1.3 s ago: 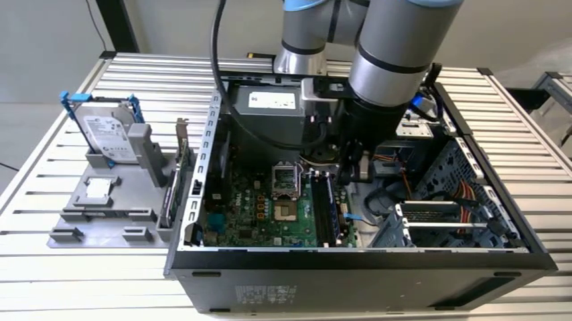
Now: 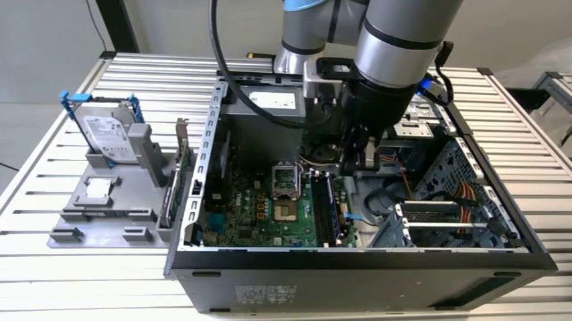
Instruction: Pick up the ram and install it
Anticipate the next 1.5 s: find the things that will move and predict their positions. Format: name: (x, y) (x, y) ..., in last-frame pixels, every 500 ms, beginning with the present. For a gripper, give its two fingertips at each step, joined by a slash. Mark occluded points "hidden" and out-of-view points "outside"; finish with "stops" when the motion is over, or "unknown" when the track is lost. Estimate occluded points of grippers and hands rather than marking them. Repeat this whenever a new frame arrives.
gripper: (345, 173)/(345, 173) (347, 170)/(347, 170) (348, 165)/(348, 165) (350, 161)/(350, 161)

